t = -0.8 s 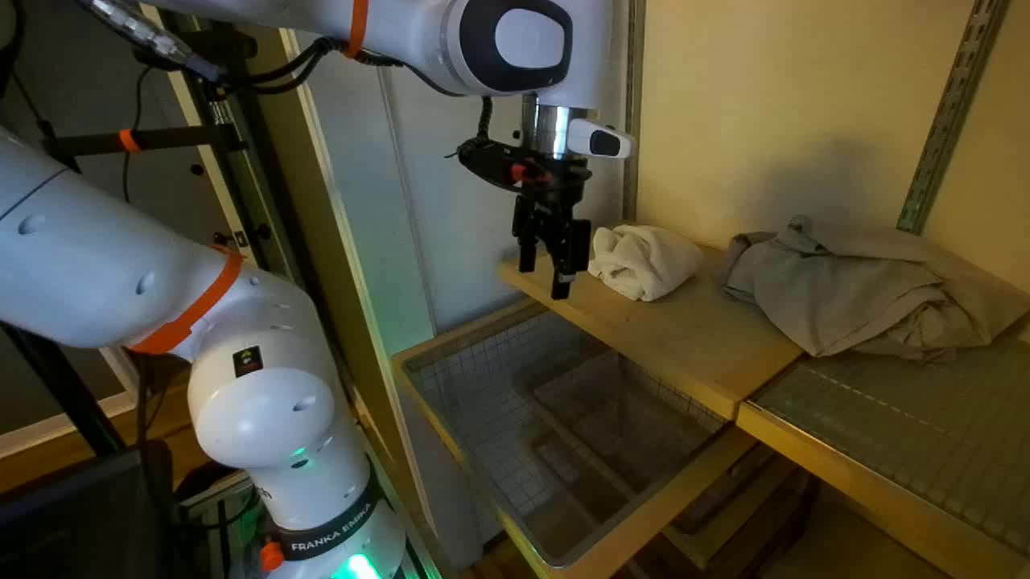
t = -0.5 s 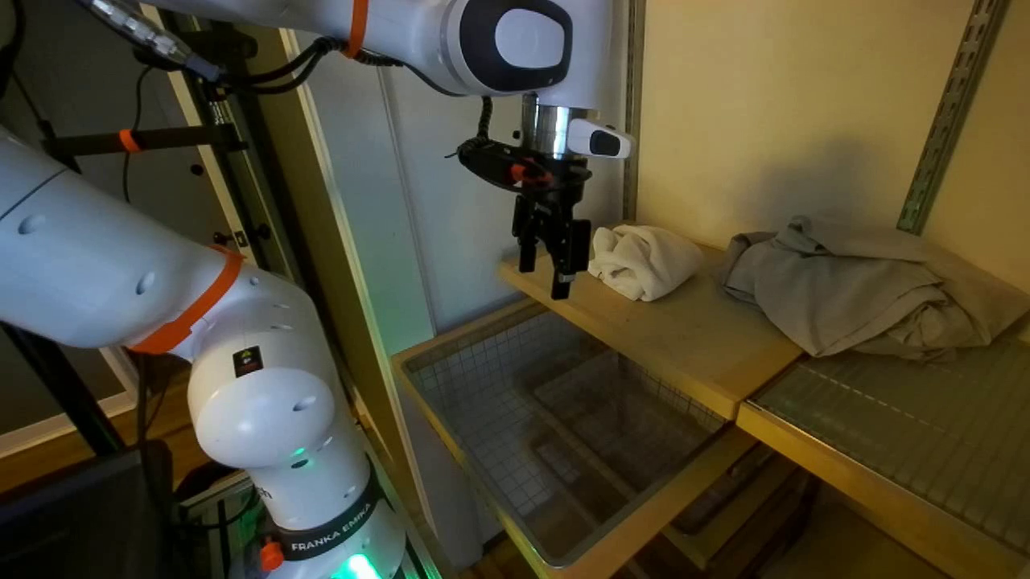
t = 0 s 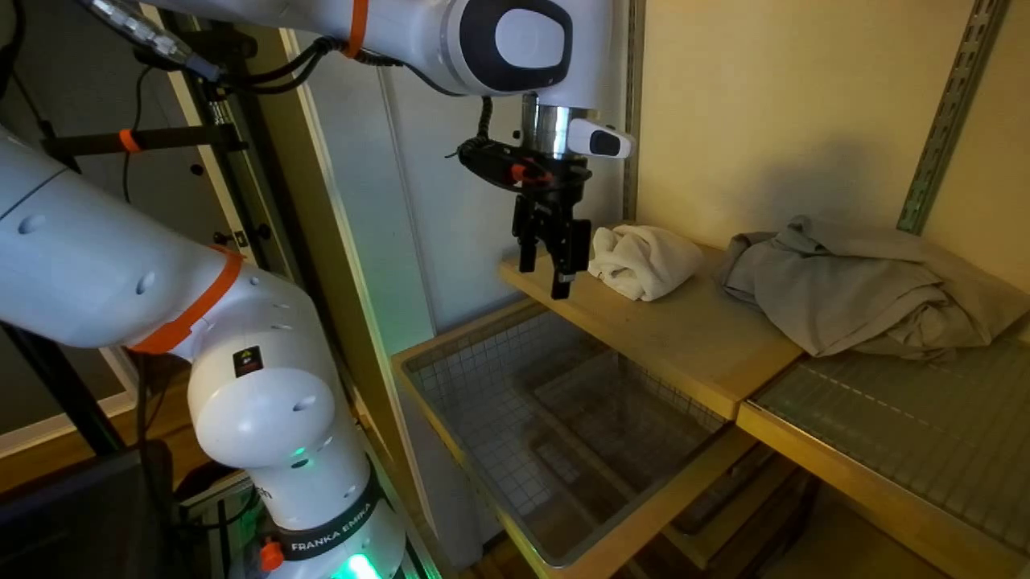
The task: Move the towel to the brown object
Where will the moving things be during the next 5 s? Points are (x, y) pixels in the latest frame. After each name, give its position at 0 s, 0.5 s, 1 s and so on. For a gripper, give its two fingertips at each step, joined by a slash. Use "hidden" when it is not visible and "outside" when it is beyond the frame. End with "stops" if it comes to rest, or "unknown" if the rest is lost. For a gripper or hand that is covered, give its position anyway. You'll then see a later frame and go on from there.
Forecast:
white striped towel: (644, 262) (644, 262) (644, 262) (644, 262) (642, 262) (639, 262) (636, 262) (625, 259) (615, 253) (603, 254) (569, 272)
gripper: (561, 299)/(529, 274) (588, 280)/(549, 257) (631, 264)/(589, 239) (666, 266)/(627, 237) (682, 293)/(647, 260) (665, 298)/(637, 262) (656, 297)/(632, 259) (637, 291)/(616, 254) (623, 279)/(609, 258) (611, 275)/(602, 262) (570, 270)/(559, 256)

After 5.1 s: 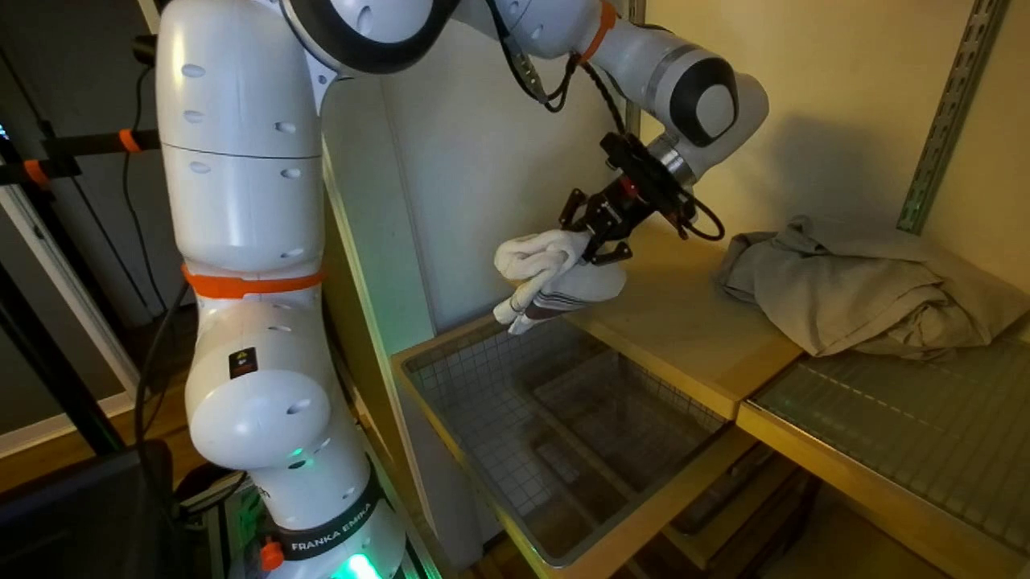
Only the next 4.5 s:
white striped towel: (557, 278) (537, 292) (531, 304) (532, 346) (531, 361) (534, 390) (547, 447) (555, 484) stops
gripper: (563, 271)/(551, 257) (549, 274)/(536, 258) (543, 288)/(531, 271) (548, 351)/(536, 335) (543, 378)/(531, 363) (550, 393)/(530, 372) (588, 420)/(539, 383) (559, 394)/(510, 354) (560, 333)/(513, 303) (578, 270)/(526, 256)

